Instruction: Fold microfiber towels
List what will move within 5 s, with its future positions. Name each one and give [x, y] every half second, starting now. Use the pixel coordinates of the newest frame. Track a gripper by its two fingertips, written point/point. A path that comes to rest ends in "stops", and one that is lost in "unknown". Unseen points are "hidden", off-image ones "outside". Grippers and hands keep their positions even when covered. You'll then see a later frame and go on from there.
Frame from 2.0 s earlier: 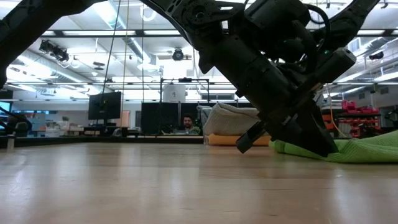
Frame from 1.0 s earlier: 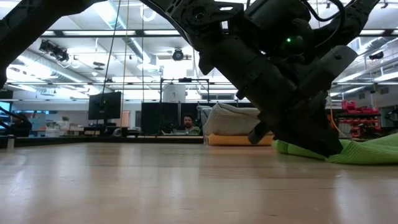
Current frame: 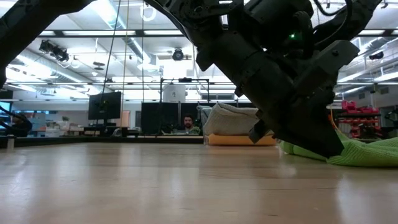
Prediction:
green microfiber towel: [356, 151] [356, 151] [355, 151] [354, 151] [354, 151] [355, 152] [355, 152] [353, 152] [352, 152] [350, 152] [348, 152]
robot's left gripper: [337, 171]/[338, 171] [335, 171]/[336, 171] [335, 171]/[336, 171] [337, 172]/[337, 171] [341, 174]/[342, 174] [343, 175]/[344, 175] [337, 173]/[341, 173] [336, 172]/[341, 172] [328, 176]/[334, 175] [275, 162]/[277, 162] [297, 148]/[300, 147]
robot's right gripper: [294, 133]/[294, 133] [305, 136]/[305, 136] [289, 144]/[289, 144] [283, 150]/[283, 150] [269, 149]/[269, 149] [266, 149]/[266, 149] [285, 127]/[285, 127] [318, 124]/[319, 126] [331, 152]/[331, 152] [333, 155]/[333, 155] [324, 149]/[324, 150]

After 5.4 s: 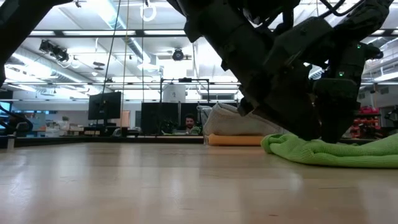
robot's left gripper: [310, 139]/[317, 137] [275, 142]/[284, 139] [269, 138]/[276, 136] [269, 135]/[275, 133] [268, 136]/[274, 134] [269, 135]/[272, 133] [280, 155]/[281, 155] [279, 152]/[279, 151] [281, 137]/[281, 137] [283, 135]/[283, 135] [279, 143]/[280, 142]
robot's right gripper: [324, 151]/[325, 151] [318, 140]/[318, 140] [348, 120]/[348, 120] [361, 137]/[361, 137] [383, 161]/[383, 161] stops

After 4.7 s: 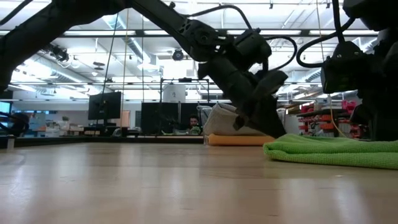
green microfiber towel: [348, 152] [351, 153] [355, 154] [355, 154] [355, 154] [353, 153] [351, 152] [350, 151] [351, 150] [348, 146] [335, 128]
robot's left gripper: [284, 140]/[284, 140] [274, 141]/[275, 141] [278, 141]/[279, 140] [257, 127]/[258, 125] [270, 120]/[277, 112] [263, 155]/[282, 140] [280, 161]/[300, 142] [296, 163]/[311, 148] [309, 153]/[310, 152] [316, 144]/[317, 143] [315, 107]/[316, 106]
robot's right gripper: [381, 164]/[381, 164] [394, 165]/[394, 165] outside outside outside outside/[389, 162] [387, 156]/[378, 159] [386, 156]/[378, 159] [372, 146]/[366, 150] [353, 85]/[352, 88] [338, 59]/[338, 60]

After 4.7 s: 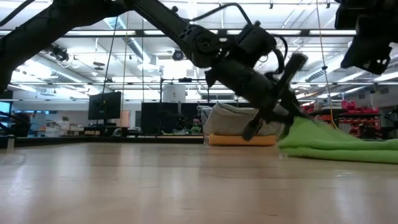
green microfiber towel: [345, 144] [328, 118] [306, 110] [283, 102] [261, 94] [245, 109] [229, 114] [228, 112] stops
clear plastic bin: [242, 126] [242, 126] [242, 126] [242, 126] [242, 126] [242, 126] [228, 126] stops
gray folded towel: [242, 121] [242, 121] [242, 121] [242, 121] [242, 121] [242, 121] [227, 121] stops
orange folded towel: [242, 140] [242, 140] [242, 140] [242, 140] [242, 140] [242, 140] [227, 140] stops
robot's left gripper: [315, 132]/[316, 131] [313, 93]/[313, 92] [294, 49]/[294, 48] [257, 60]/[257, 59] [259, 78]/[260, 78] [246, 102]/[246, 102] [229, 117]/[230, 117] [224, 118]/[228, 116] [220, 108]/[224, 104] [216, 111]/[221, 107] [214, 112]/[219, 109]
robot's right gripper: [342, 68]/[342, 70] [336, 61]/[336, 61] [313, 8]/[313, 9] outside [320, 4]/[320, 5] [319, 7]/[319, 7] [320, 7]/[320, 8] [323, 12]/[323, 12] [326, 14]/[326, 14] [328, 14]/[328, 14] [326, 19]/[326, 20]

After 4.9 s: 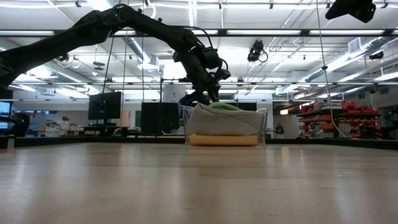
robot's left gripper: [214, 112]/[219, 109] [222, 109]/[226, 106] [223, 109]/[227, 106] [211, 115]/[223, 108] [202, 107]/[215, 98] [195, 74]/[208, 63] [190, 23]/[201, 7] outside outside outside outside
robot's right gripper: [327, 18]/[327, 19] [324, 22]/[324, 24] [325, 23]/[325, 25] [325, 23]/[325, 25] [326, 25]/[327, 27] [329, 28]/[329, 29] [327, 16]/[327, 18] outside outside outside outside

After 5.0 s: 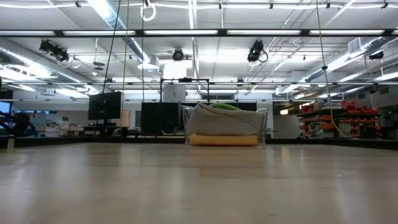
robot's left gripper: outside outside outside outside outside outside outside [97, 5]/outside [106, 58]/[87, 40] [105, 66]/[86, 50] [105, 66]/[86, 50]
robot's right gripper: outside outside outside outside outside outside outside [303, 47]/[303, 49] [300, 67]/[300, 68] stops

